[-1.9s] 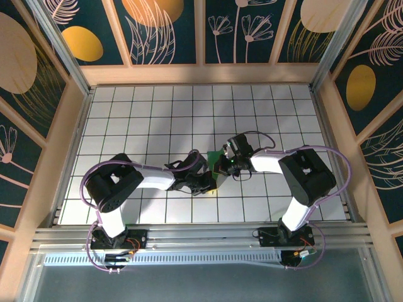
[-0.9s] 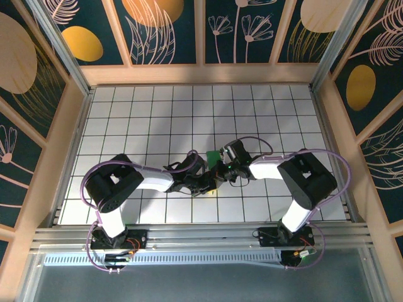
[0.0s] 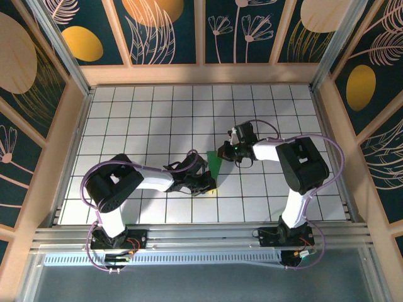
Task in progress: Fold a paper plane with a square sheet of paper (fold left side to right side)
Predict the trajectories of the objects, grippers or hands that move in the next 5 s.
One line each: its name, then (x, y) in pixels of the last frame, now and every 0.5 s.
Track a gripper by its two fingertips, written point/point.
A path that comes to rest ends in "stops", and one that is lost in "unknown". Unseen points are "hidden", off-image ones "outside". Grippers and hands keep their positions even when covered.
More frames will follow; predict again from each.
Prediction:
green paper plane: (215, 164) (215, 164) (216, 164) (216, 164) (216, 164) (215, 163) (212, 159) (209, 152) (202, 156) (196, 165) (198, 166)
robot's left gripper: (216, 188)/(216, 188) (215, 187)/(216, 187) (219, 174)/(221, 174) (181, 158)/(191, 155) (165, 159)/(175, 155) (164, 161)/(175, 156) (163, 161)/(174, 157) (157, 157)/(169, 150) (160, 161)/(170, 152) (169, 165)/(179, 158) (181, 168)/(188, 162)
robot's right gripper: (218, 156)/(218, 156) (222, 147)/(222, 147) (232, 131)/(238, 134) (216, 153)/(230, 154) (208, 165)/(218, 164) (211, 166)/(216, 165) (214, 165)/(215, 165) (219, 145)/(219, 145) (203, 159)/(203, 159) (203, 163)/(203, 163) (204, 165)/(204, 165)

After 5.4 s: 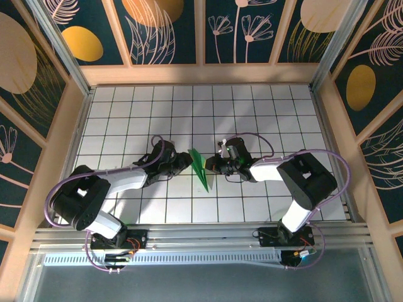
robot's right gripper: (204, 166)/(204, 166) (205, 167)/(205, 167) (205, 167)/(205, 167) (207, 169)/(208, 170) (206, 167)/(214, 168) (199, 175)/(207, 176) (199, 175)/(207, 177) (198, 178)/(206, 179) (198, 179)/(206, 180) (199, 177)/(203, 178) (199, 179)/(203, 179)

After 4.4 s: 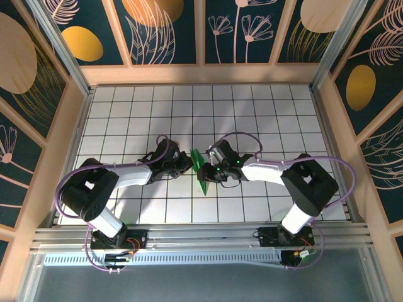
green paper plane: (201, 169) (201, 169) (201, 169) (201, 169) (200, 169) (201, 169) (202, 169) (203, 168) (203, 168) (200, 134) (201, 118)
robot's left gripper: (192, 164)/(192, 164) (192, 164)/(192, 164) (192, 165)/(192, 165) (192, 165)/(192, 165) (192, 165)/(192, 165) (192, 165)/(192, 165) (192, 165)/(192, 165) (193, 164)/(193, 164) (190, 163)/(196, 159) (158, 145)/(170, 140) (133, 167)/(151, 158)
robot's right gripper: (198, 178)/(204, 179) (199, 178)/(203, 178) (202, 179)/(205, 179) (201, 181)/(204, 181) (200, 185)/(203, 184) (203, 186)/(206, 186) (205, 184)/(208, 184) (204, 179)/(206, 179) (205, 179)/(205, 179) (201, 144)/(201, 144) (202, 128)/(203, 128)

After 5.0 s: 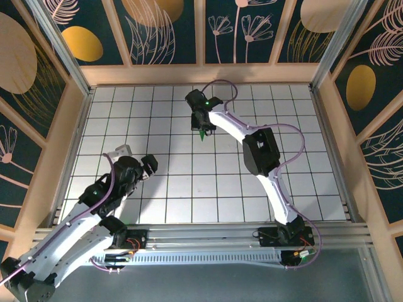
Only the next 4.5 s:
green paper plane: (201, 118) (203, 119) (204, 121) (204, 123) (206, 124) stops
robot's left gripper: (133, 167)/(151, 158) (132, 167)/(151, 159) (133, 167)/(152, 160) (131, 166)/(151, 158) (130, 161)/(150, 153) (130, 161)/(151, 153) (128, 153)/(150, 144) (105, 143)/(126, 130) (93, 146)/(115, 133) (97, 144)/(120, 135)
robot's right gripper: (202, 128)/(203, 128) (206, 131)/(206, 131) (205, 132)/(207, 132) (205, 132)/(210, 133) (206, 134)/(213, 134) (206, 131)/(212, 131) (210, 126)/(224, 125) (256, 136)/(277, 141) (282, 146)/(302, 154) (276, 137)/(296, 142)

